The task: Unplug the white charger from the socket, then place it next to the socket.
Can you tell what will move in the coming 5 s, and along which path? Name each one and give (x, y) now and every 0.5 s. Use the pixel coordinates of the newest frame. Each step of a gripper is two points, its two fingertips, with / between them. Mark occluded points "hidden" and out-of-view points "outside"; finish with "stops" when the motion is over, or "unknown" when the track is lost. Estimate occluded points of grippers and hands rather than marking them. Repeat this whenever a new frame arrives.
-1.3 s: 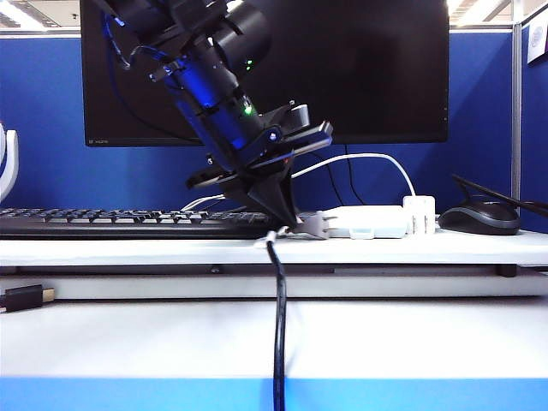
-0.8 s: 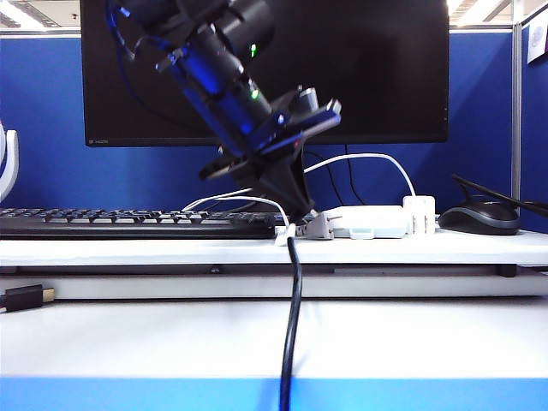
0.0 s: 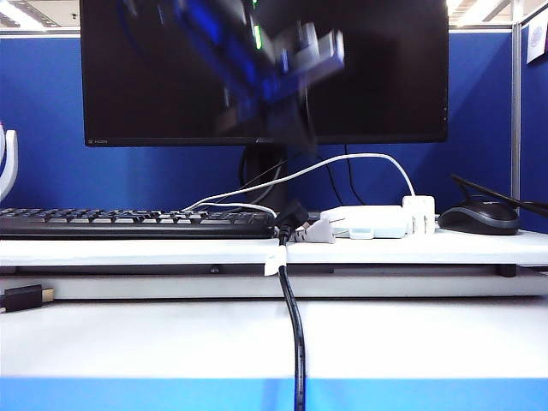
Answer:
robot's left gripper: (324, 142)/(324, 142) outside outside outside outside (63, 119)/(63, 119) outside outside outside stops

